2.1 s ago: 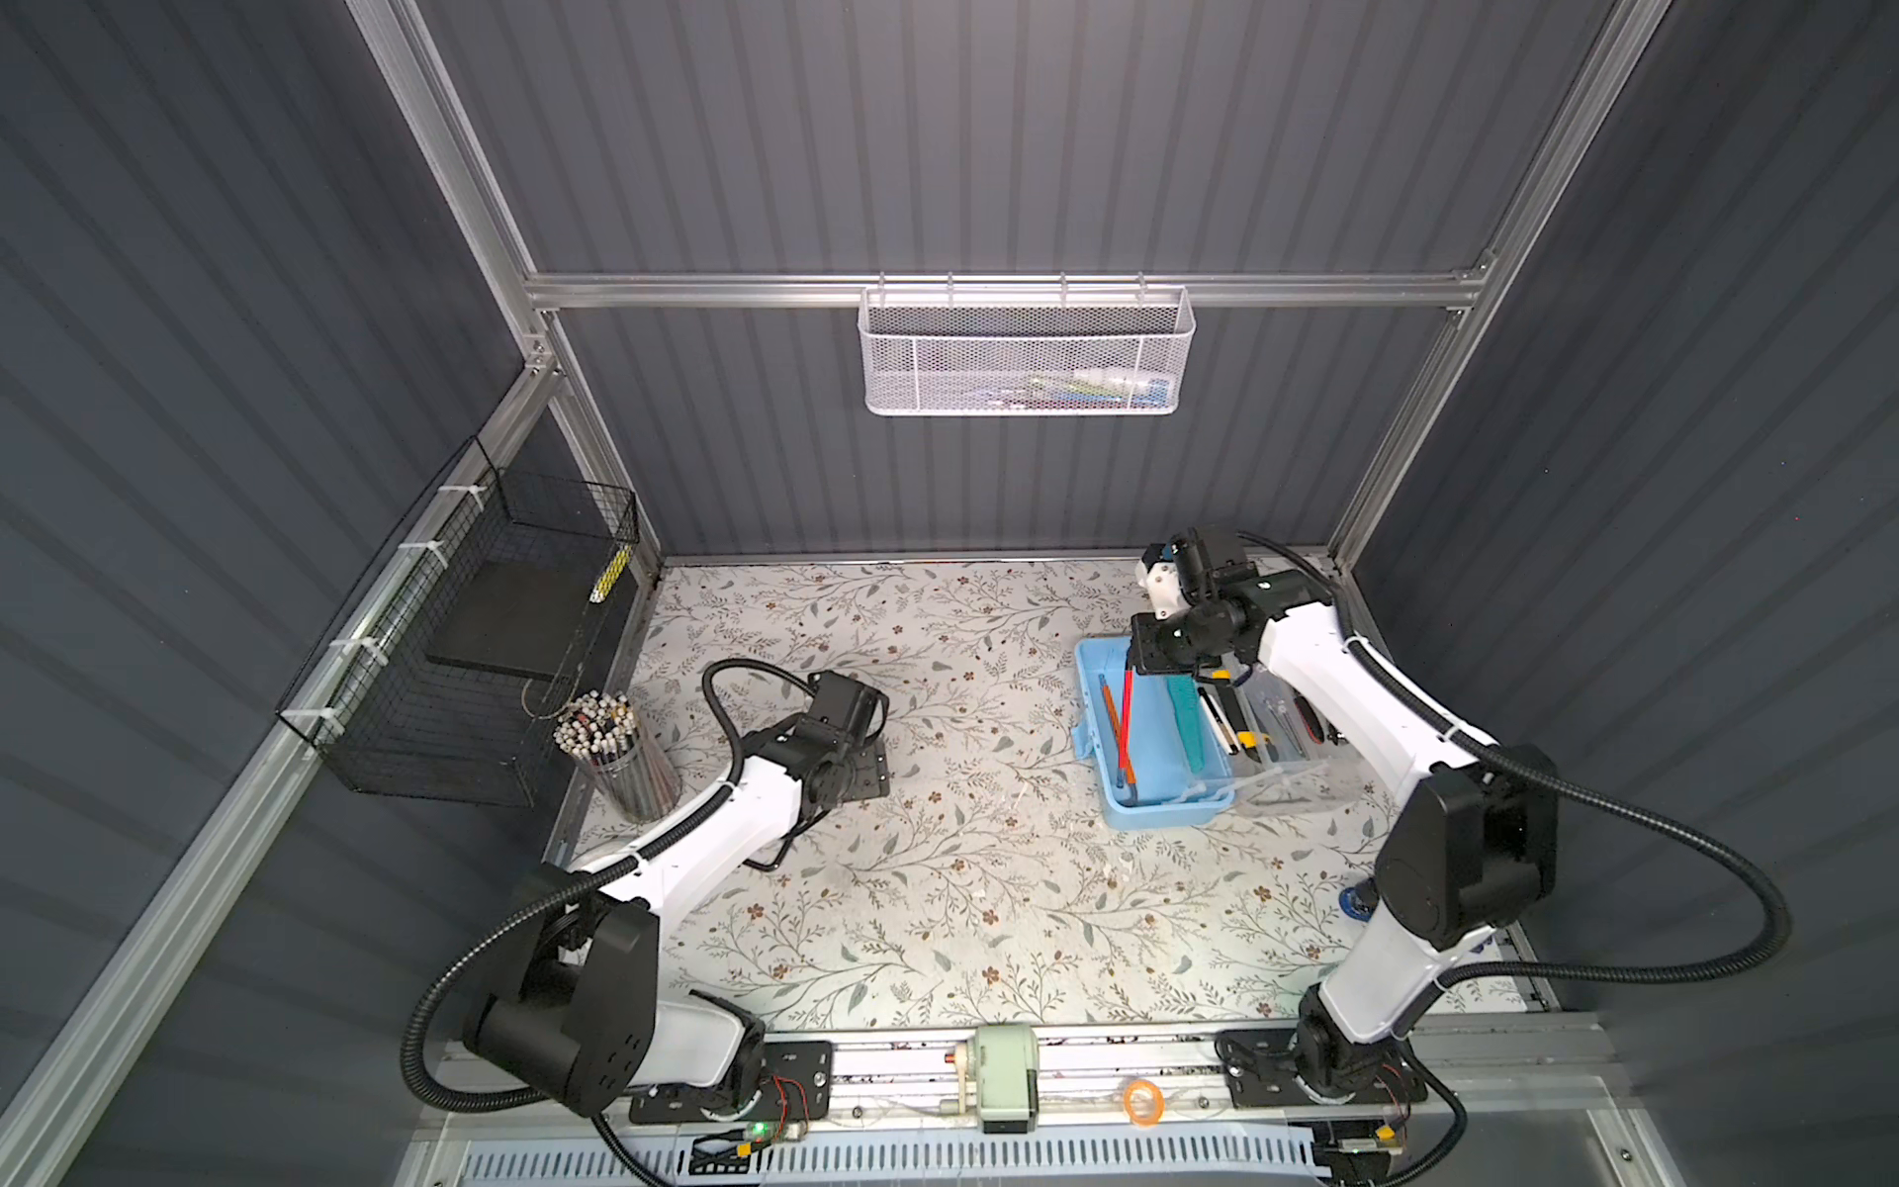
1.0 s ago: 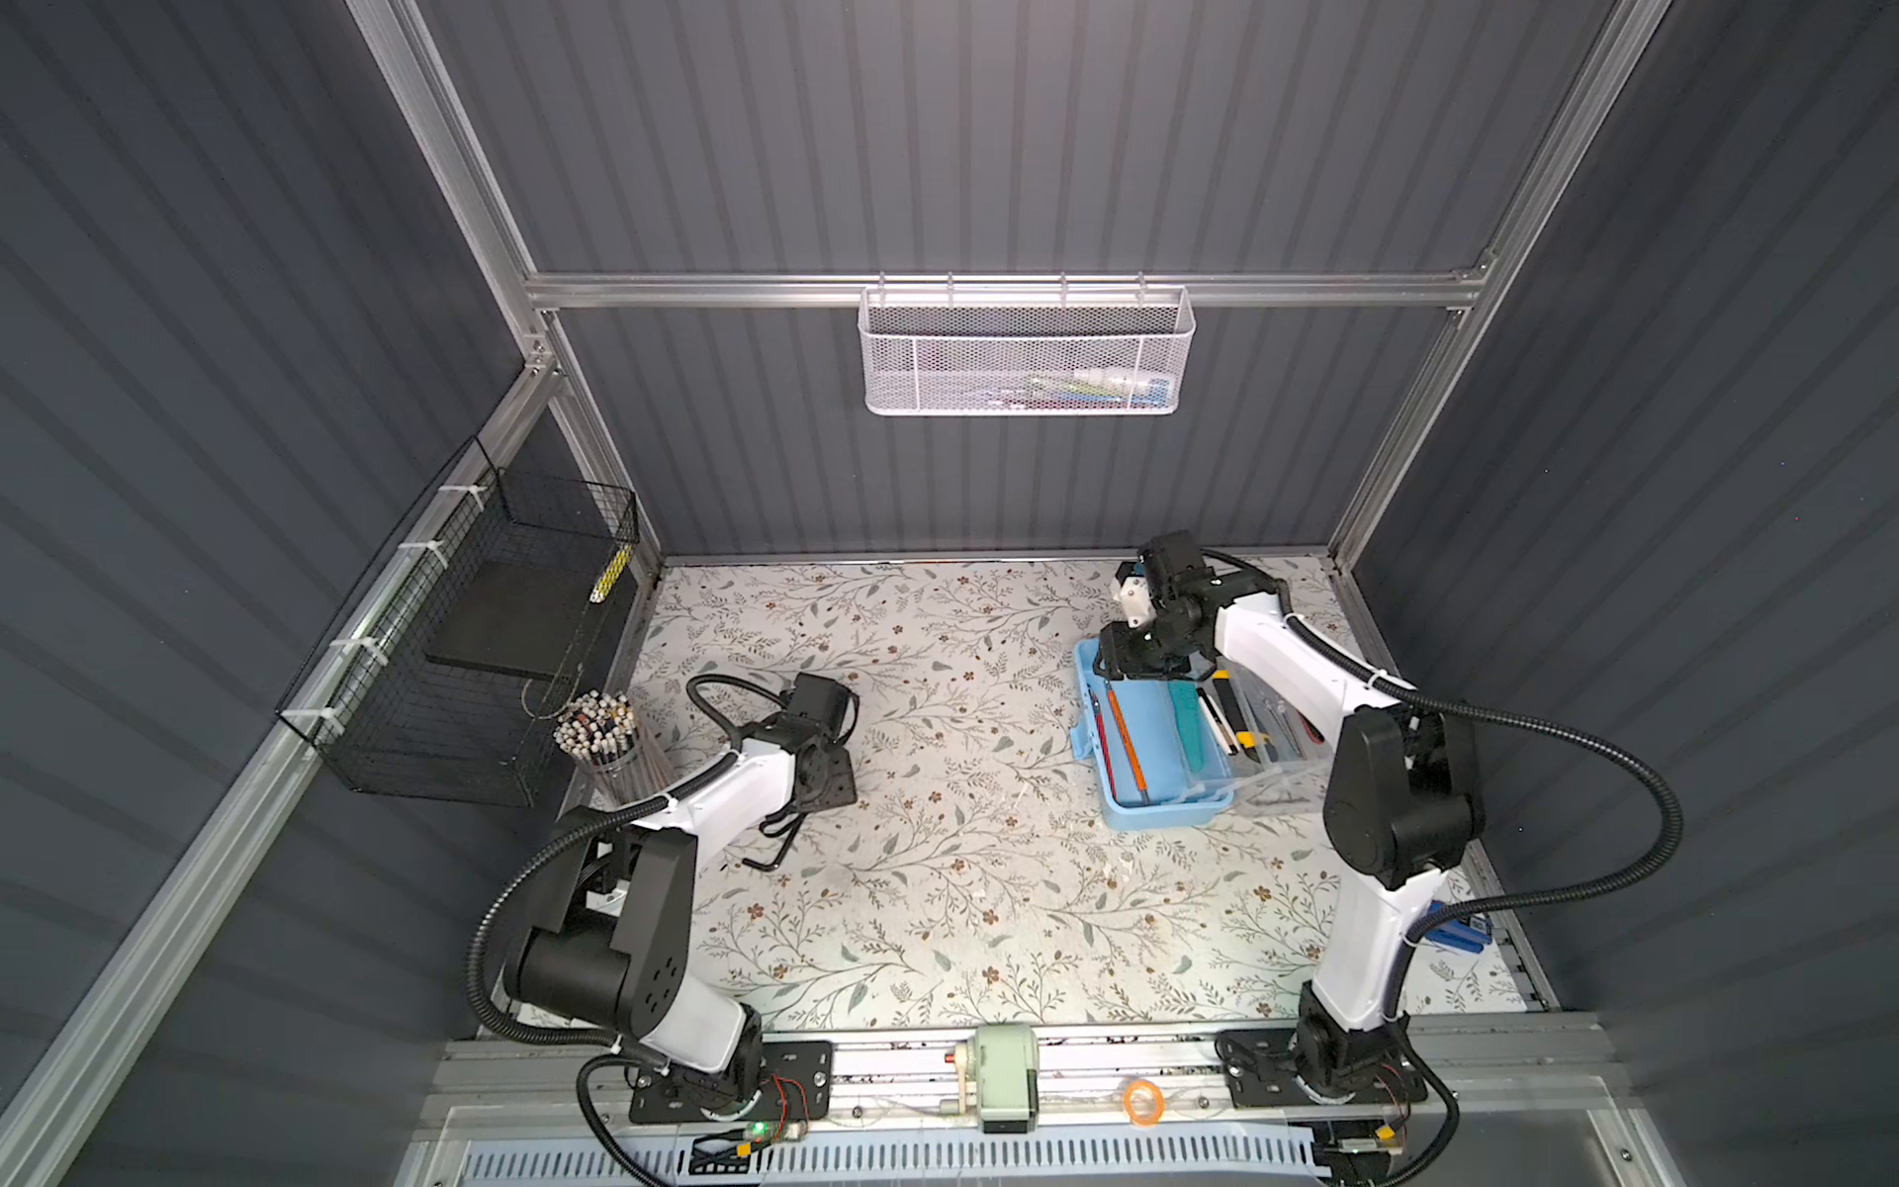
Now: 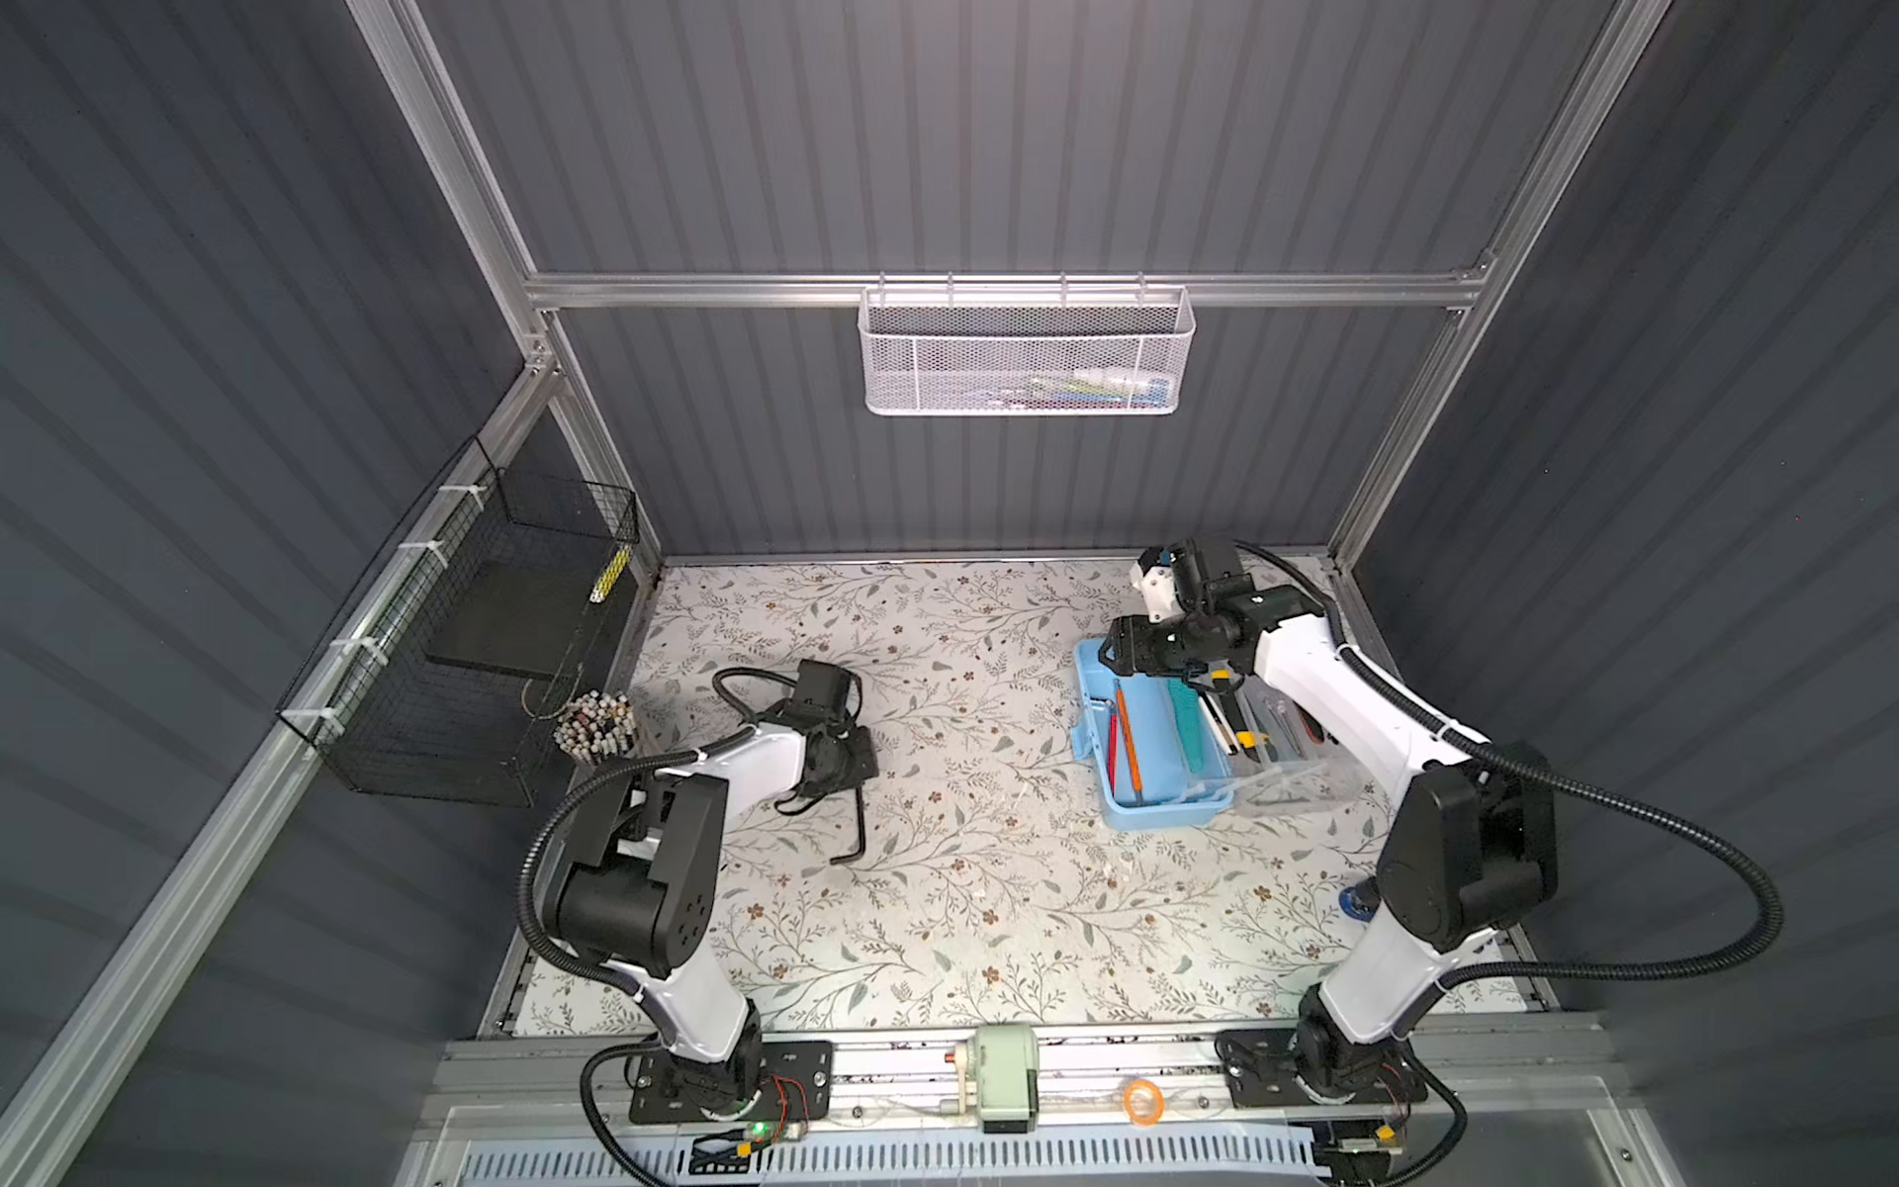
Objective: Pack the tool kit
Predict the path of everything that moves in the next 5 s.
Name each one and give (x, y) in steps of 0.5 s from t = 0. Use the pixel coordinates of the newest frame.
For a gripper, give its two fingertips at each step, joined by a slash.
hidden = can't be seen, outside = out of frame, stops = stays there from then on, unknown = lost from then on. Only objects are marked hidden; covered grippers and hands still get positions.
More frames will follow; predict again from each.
black hex key: (858, 801) (909, 787) (951, 768) (966, 736) (981, 721) (992, 712) (1006, 703) (1089, 701) (1138, 705) (1136, 716) (1134, 727)
left gripper: (866, 777)/(852, 780) (914, 765)/(903, 759) (952, 746)/(945, 734) (964, 714)/(961, 703) (978, 702)/(973, 690) (986, 696)/(980, 678) (993, 692)/(981, 662) (979, 703)/(961, 671) (970, 711)/(949, 678) stops
right gripper: (1098, 650)/(1110, 674) (1082, 668)/(1097, 693) (1047, 689)/(1067, 716) (1001, 717)/(1022, 739) (980, 726)/(999, 745) (984, 728)/(998, 743) (999, 724)/(1011, 739) (1083, 722)/(1095, 737) (1131, 723)/(1144, 736) (1125, 728)/(1140, 736) (1119, 733)/(1136, 736)

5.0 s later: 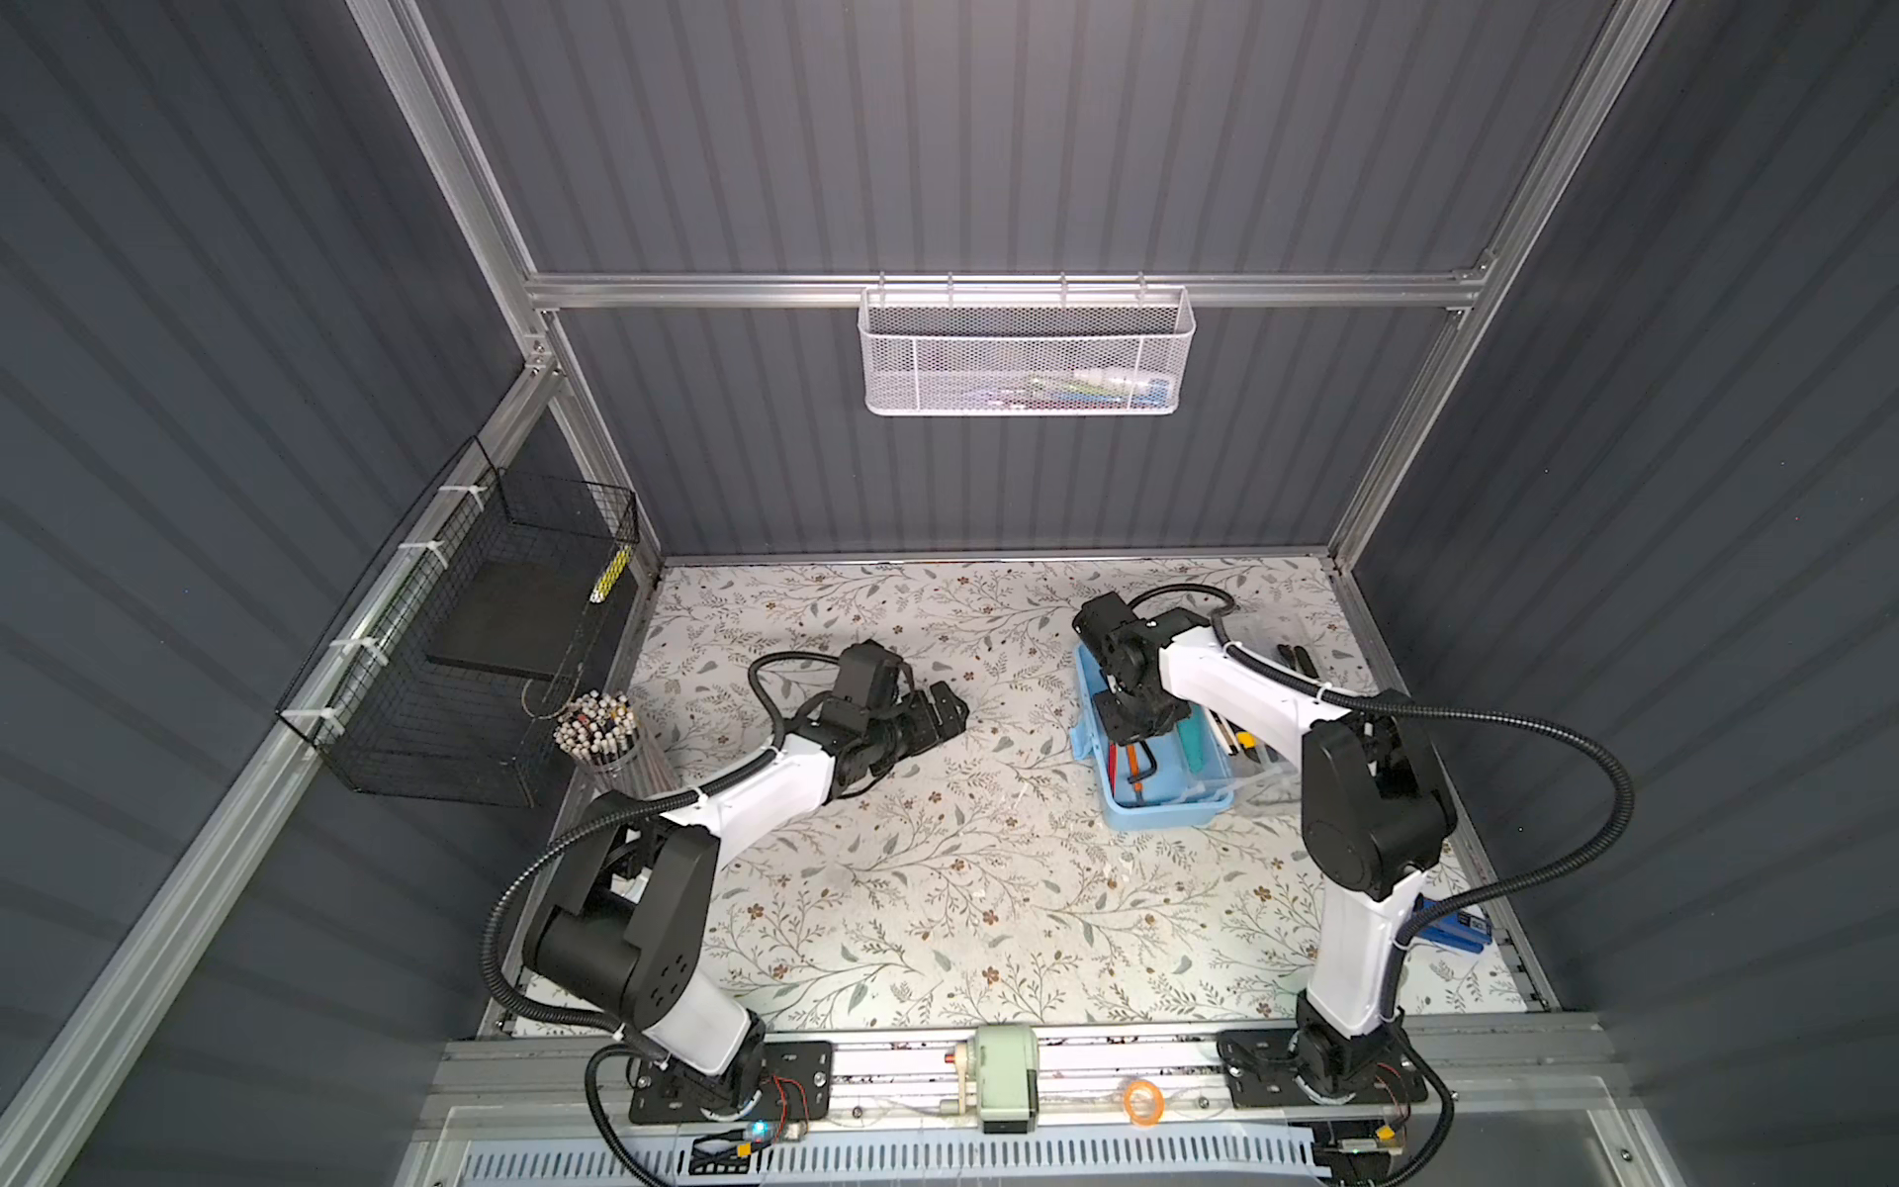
red hex key: (1110, 742) (1110, 742) (1110, 742) (1110, 742) (1100, 742) (1054, 744) (1027, 745) (1025, 747) (1033, 748) stops
black hex key: (1134, 727) (1137, 735) (1139, 742) (1139, 742) (1132, 742) (1093, 742) stops
blue toolbox with clear lid: (1211, 727) (1211, 727) (1211, 727) (1211, 727) (1201, 729) (1155, 739) (1130, 742) (1127, 742) (1136, 739) stops
left gripper: (967, 721)/(946, 685) (967, 721)/(946, 685) (978, 727)/(958, 691) (1017, 742)/(999, 706) (1014, 744)/(997, 708) (1008, 753)/(995, 718) (1004, 763)/(992, 729) (1009, 776)/(999, 741) (1020, 787)/(1013, 751) (1030, 794)/(1024, 758) (1032, 795)/(1027, 760)
right gripper: (1119, 733)/(1136, 736) (1127, 705)/(1140, 728) (1138, 684)/(1145, 723) (1136, 703)/(1148, 738) (1124, 714)/(1136, 746) (1075, 721)/(1087, 752) (1047, 726)/(1059, 756) (1043, 725)/(1055, 755) (1051, 724)/(1063, 754) stops

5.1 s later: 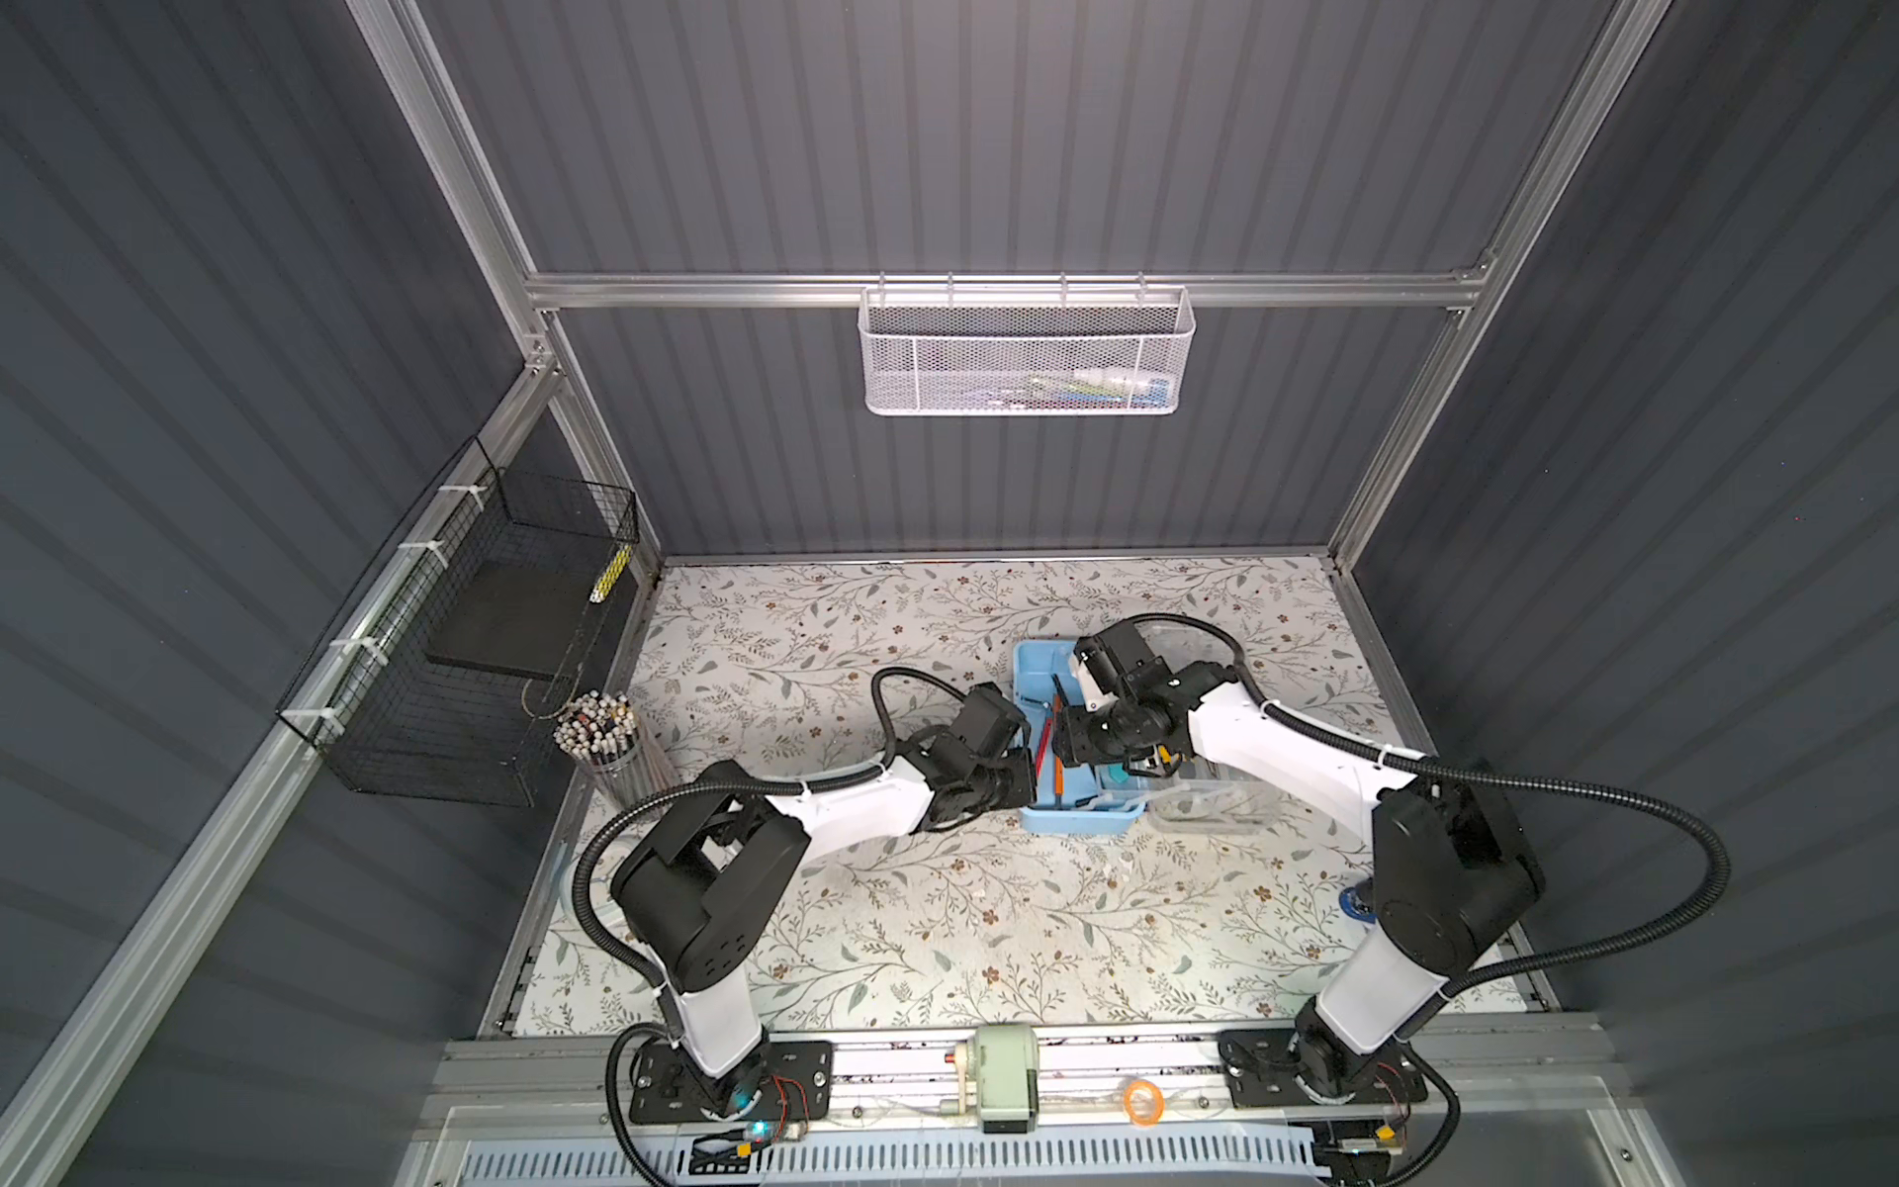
left gripper: (1032, 795)/(1027, 760) (1055, 818)/(1051, 782) (1072, 809)/(1069, 776) (1101, 766)/(1098, 730) (1106, 758)/(1106, 725) (1064, 782)/(1065, 747) (1046, 789)/(1049, 754) stops
right gripper: (1059, 733)/(1071, 763) (1052, 728)/(1061, 760) (1134, 691)/(1143, 727) (1243, 694)/(1249, 730) (1230, 694)/(1244, 730) (1225, 691)/(1240, 724) (1226, 691)/(1240, 724) (1228, 691)/(1240, 724) (1218, 689)/(1232, 722) (1195, 685)/(1207, 718) (1163, 685)/(1175, 718)

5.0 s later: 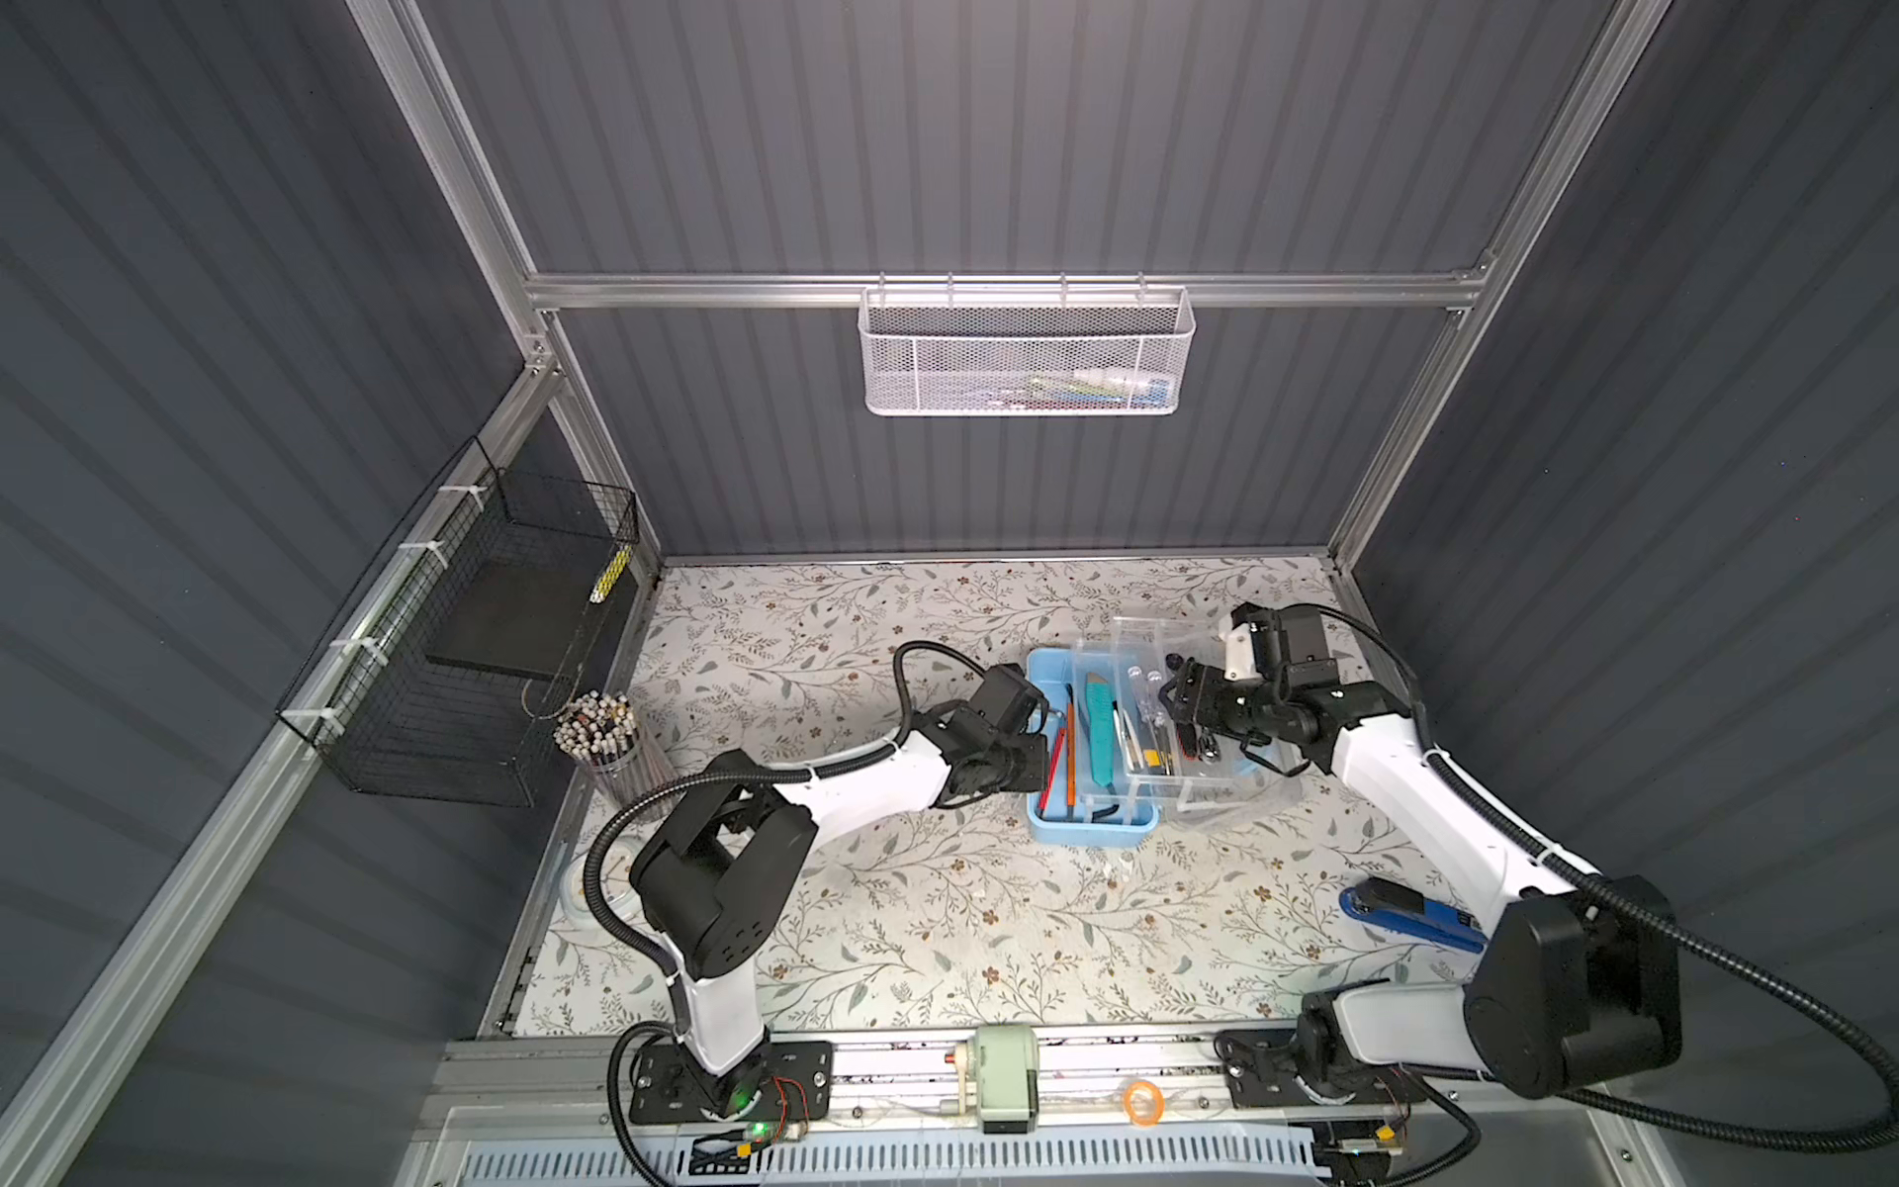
right gripper: (1163, 685)/(1175, 718) (1148, 680)/(1160, 712) (1145, 677)/(1154, 712) (1143, 674)/(1151, 711) (1141, 672)/(1147, 710) (1139, 671)/(1145, 709) (1134, 659)/(1139, 697) (1142, 641)/(1151, 683) (1220, 662)/(1225, 700) (1199, 677)/(1214, 712) (1178, 677)/(1196, 712)

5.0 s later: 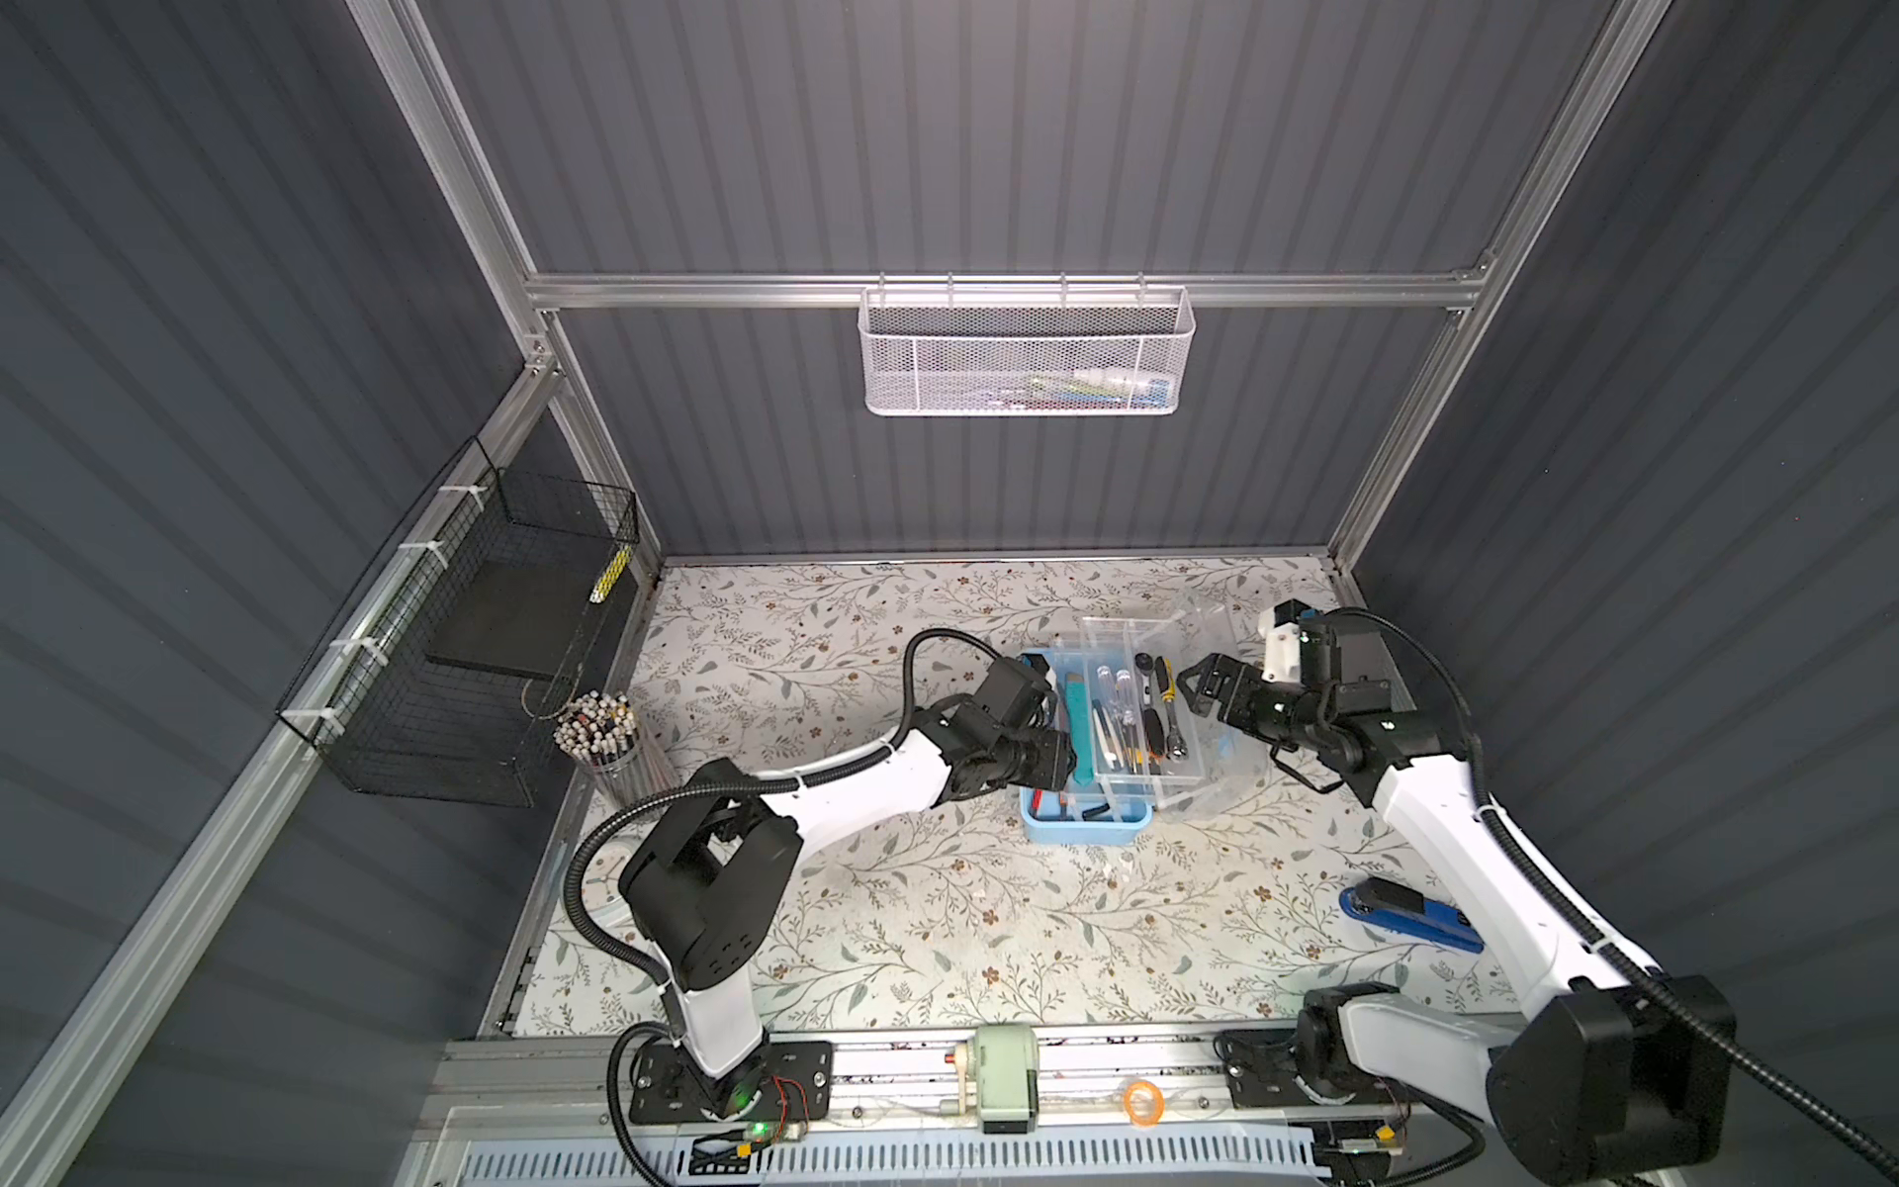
blue toolbox with clear lid: (1122, 730) (1100, 733) (1080, 736) (1088, 736) (1100, 738) (1113, 739) stops
left gripper: (1068, 783)/(1071, 745) (1044, 788)/(1045, 746) (1021, 793)/(1021, 749) (1028, 807)/(1031, 765) (1038, 822)/(1050, 779) (1047, 837)/(1068, 792) stops
right gripper: (1178, 677)/(1196, 712) (1150, 674)/(1168, 709) (1125, 674)/(1142, 710) (1125, 703)/(1142, 739) (1126, 703)/(1141, 739) (1128, 703)/(1139, 739) (1116, 694)/(1130, 730) stops

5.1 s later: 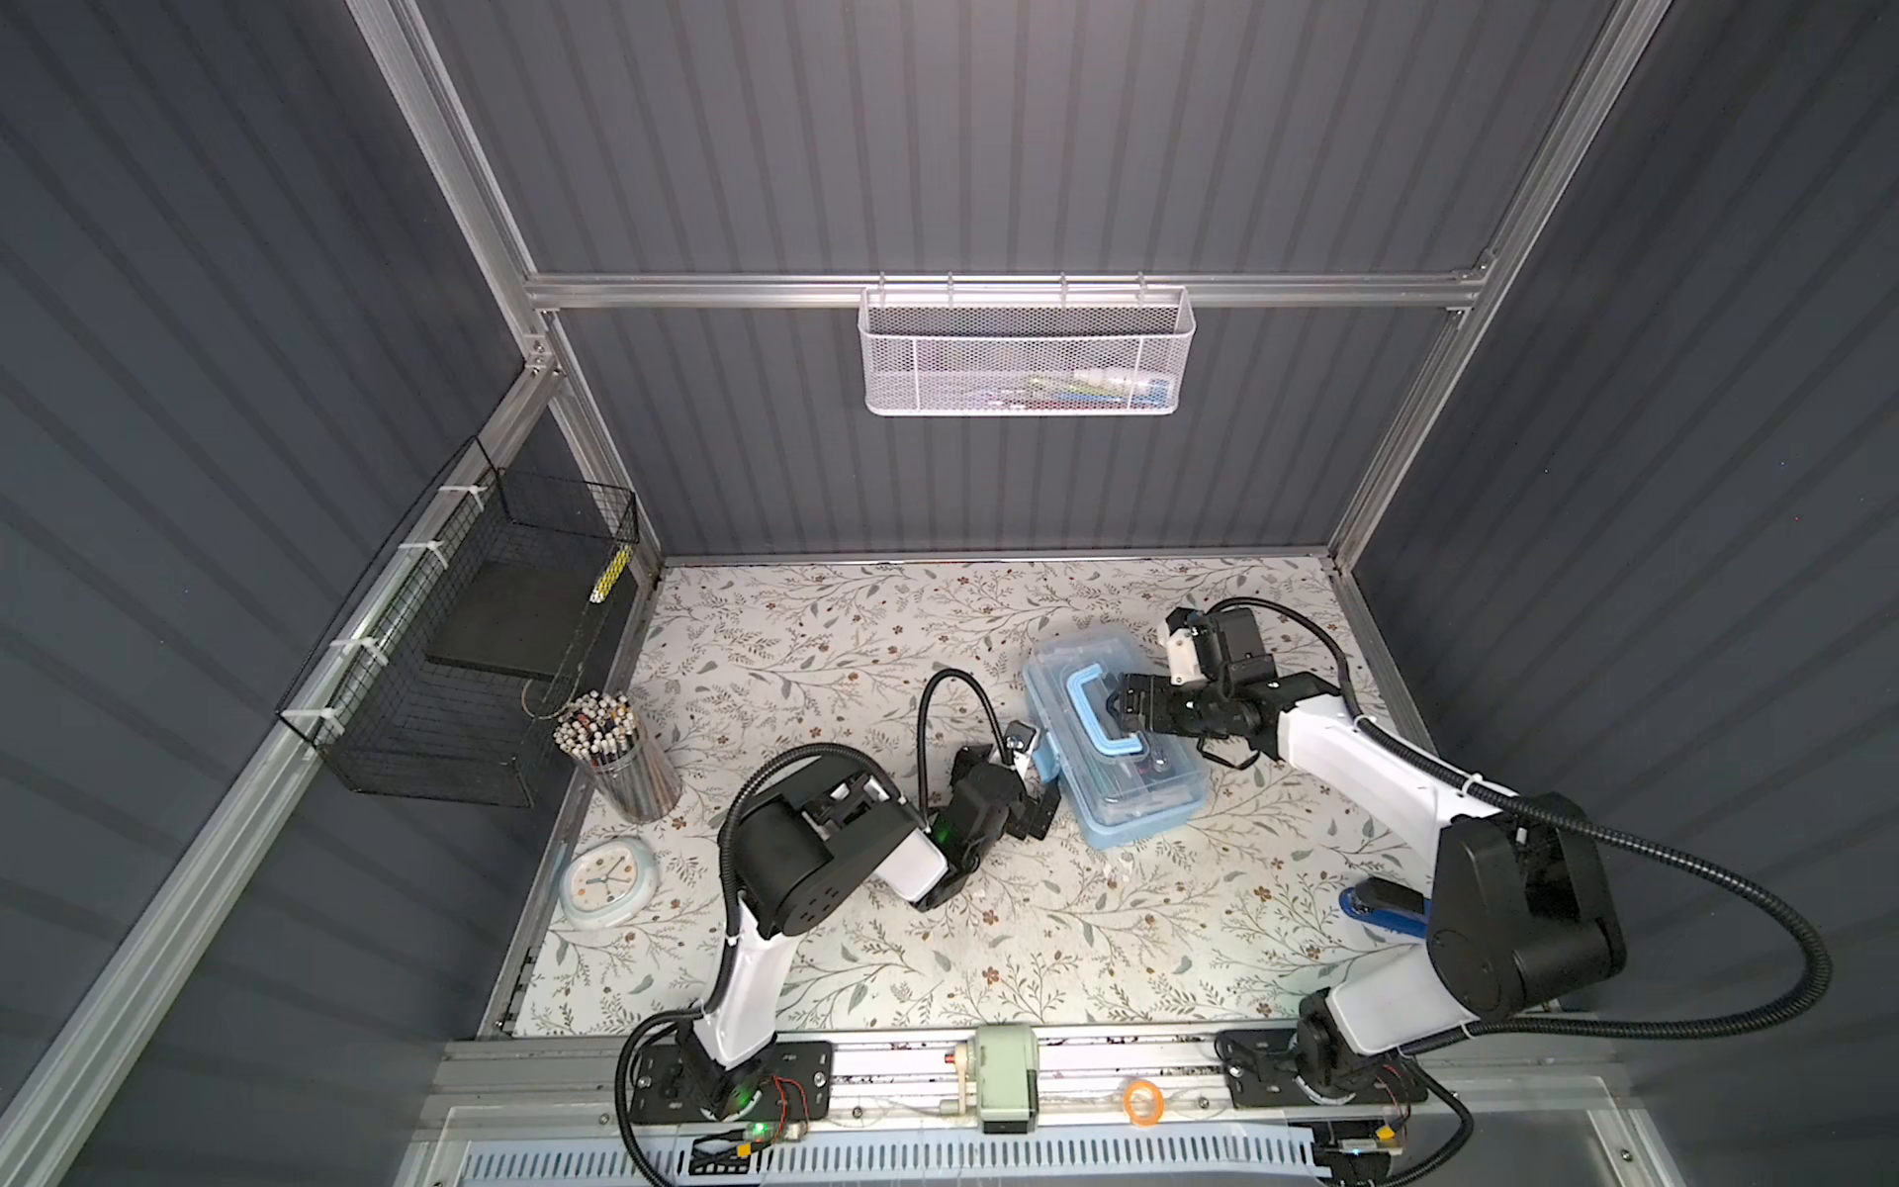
left gripper: (1041, 834)/(1059, 789) (1041, 825)/(1056, 777) (1034, 818)/(1049, 765) (1031, 816)/(1046, 763) stops
right gripper: (1107, 694)/(1122, 730) (1107, 694)/(1122, 730) (1109, 694)/(1124, 730) (1119, 688)/(1131, 726) (1112, 685)/(1125, 724) (1088, 685)/(1102, 724) (1074, 693)/(1087, 733) (1063, 701)/(1075, 742) (1051, 704)/(1065, 745) stops

